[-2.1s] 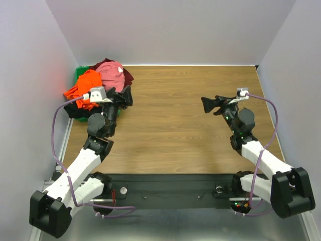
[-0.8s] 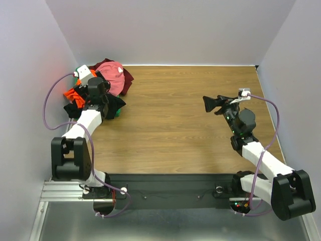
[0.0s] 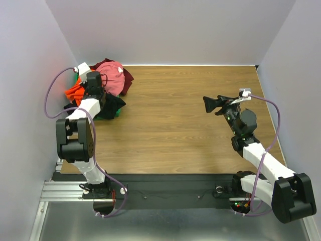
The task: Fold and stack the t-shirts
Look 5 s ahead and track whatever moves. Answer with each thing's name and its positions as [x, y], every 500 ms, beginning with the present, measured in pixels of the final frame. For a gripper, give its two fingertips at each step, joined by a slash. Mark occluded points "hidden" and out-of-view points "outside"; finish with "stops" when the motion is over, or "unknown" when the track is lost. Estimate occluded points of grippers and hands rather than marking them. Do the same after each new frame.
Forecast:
orange t-shirt: [86, 89] [133, 76] [174, 101] [179, 113] [179, 113] [179, 113] [190, 114] [207, 115] stops
robot's left gripper: [92, 87]/[92, 86] [124, 47]/[124, 47] [163, 63]/[169, 65] [139, 81]/[155, 82] [131, 78]/[146, 76] [129, 78]/[143, 75] [134, 78]/[148, 77] [150, 83]/[163, 86] [164, 104]/[173, 109] [171, 107]/[179, 114] [174, 111]/[182, 118]
robot's right gripper: [204, 96]/[218, 95] [202, 98]/[215, 98] [203, 100]/[216, 100] [176, 103]/[190, 99] [158, 115]/[170, 107] [162, 109]/[162, 109] [205, 83]/[206, 83] [207, 85]/[225, 88] [193, 97]/[209, 97] stops

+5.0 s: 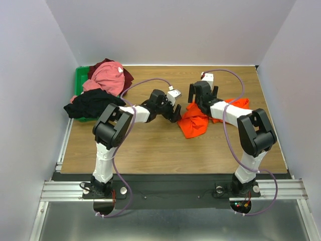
orange t-shirt: [209, 115] [209, 115] [207, 114] [200, 110] [199, 110] [176, 127] [166, 130] [169, 126] [184, 110] [184, 105] [184, 105]
robot's left gripper: [174, 111]/[182, 118] [176, 112]/[184, 120] [180, 118]/[180, 118] [169, 99]/[169, 99] [162, 99]/[162, 99] [139, 101]/[139, 101] [136, 99]/[136, 99] [138, 99]/[138, 99] [139, 98]/[139, 98] [141, 101]/[141, 101] [141, 101]/[141, 101]
robot's right gripper: [194, 96]/[210, 97] [199, 96]/[214, 98] [202, 98]/[216, 102] [203, 98]/[204, 98] [216, 86]/[217, 86] [208, 89]/[222, 92] [185, 117]/[198, 117] [190, 124]/[190, 124] [199, 84]/[208, 85] [192, 123]/[206, 124] [195, 120]/[202, 121]

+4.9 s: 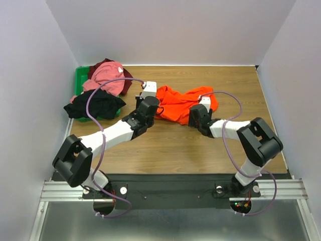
orange t-shirt: [184, 105] [184, 102] [189, 114] [195, 129] [197, 133] [197, 133] [196, 132] [194, 131] [189, 124] [191, 112] [194, 118]
robot's left gripper: [141, 101]/[141, 101] [138, 97]/[138, 97] [140, 100]/[142, 100] [138, 98]/[153, 102] [155, 106]/[167, 111] [161, 106]/[173, 111] [164, 109]/[173, 113] [169, 112]/[169, 112] [152, 95]/[152, 95] [123, 89]/[123, 89] [117, 91]/[117, 91]
robot's right gripper: [193, 120]/[204, 121] [206, 109]/[206, 109] [239, 83]/[239, 83] [236, 89]/[236, 89] [236, 90]/[236, 90] [234, 92]/[234, 92] [234, 92]/[234, 92] [234, 93]/[234, 93] [233, 92]/[233, 92] [247, 88]/[247, 88] [266, 90]/[266, 90]

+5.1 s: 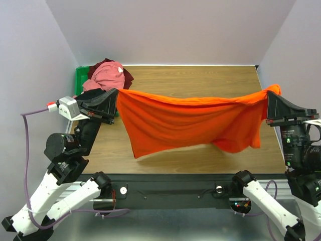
orange t-shirt: [194, 121] [187, 128] [181, 75] [195, 89] [195, 112] [190, 107] [194, 72] [192, 104] [188, 122] [189, 114] [189, 110]
robot's left gripper: [115, 90]/[115, 90] [138, 73]/[138, 73] [132, 55]/[132, 55] [108, 64]/[108, 64] [122, 60]/[122, 60] [138, 63]/[138, 63] [116, 55]/[116, 55] [96, 64]/[96, 64] [131, 60]/[135, 61] [127, 68]/[144, 69] [144, 75]/[158, 76]
robot's right gripper: [267, 88]/[267, 88] [228, 71]/[228, 71] [234, 54]/[234, 54] [276, 64]/[276, 64] [264, 59]/[264, 59] [224, 61]/[224, 61] [259, 50]/[259, 50] [285, 45]/[285, 45] [212, 60]/[219, 60] [208, 66]/[225, 68] [216, 82]/[230, 87]

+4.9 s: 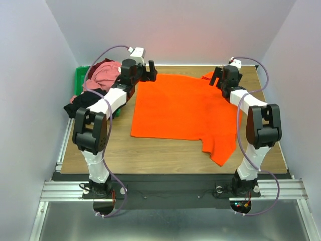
robot's left gripper: [141, 70]/[156, 72] [147, 83]/[161, 84] [147, 86]/[159, 85] [143, 81]/[155, 80] [141, 88]/[156, 89] [129, 118]/[144, 114] [129, 126]/[142, 122] [134, 129]/[143, 127] [140, 131]/[140, 131] [141, 123]/[141, 123] [142, 117]/[142, 117]
robot's right gripper: [214, 80]/[229, 84] [211, 86]/[225, 91] [209, 82]/[222, 86] [207, 81]/[220, 86] [209, 84]/[223, 89] [206, 89]/[221, 93] [206, 90]/[221, 94] [204, 89]/[219, 93] [201, 89]/[216, 93] [203, 92]/[218, 96] [202, 102]/[217, 106]

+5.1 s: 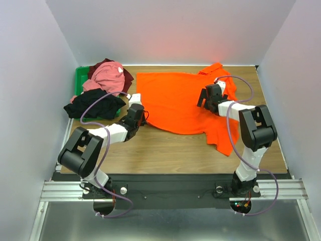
orange t-shirt: [191, 105] [191, 101] [190, 97] [190, 96] [190, 96] [190, 96] [190, 97] [189, 97] [188, 97] [187, 96] [185, 94]
robot's left gripper: [142, 116]/[142, 116] [138, 111]/[138, 111] [139, 104]/[139, 104] [138, 103]/[138, 103] [135, 102]/[135, 102] [134, 101]/[134, 101] [134, 101]/[134, 101] [132, 101]/[132, 101] [132, 104]/[132, 104] [135, 100]/[135, 100] [135, 89]/[135, 89]
robot's right gripper: [202, 103]/[216, 107] [198, 94]/[213, 98] [198, 95]/[213, 98] [212, 123]/[227, 130] [214, 131]/[228, 138] [215, 131]/[223, 136] [216, 133]/[216, 133] [225, 124]/[225, 124] [234, 123]/[234, 123] [232, 109]/[232, 109] [226, 89]/[226, 89]

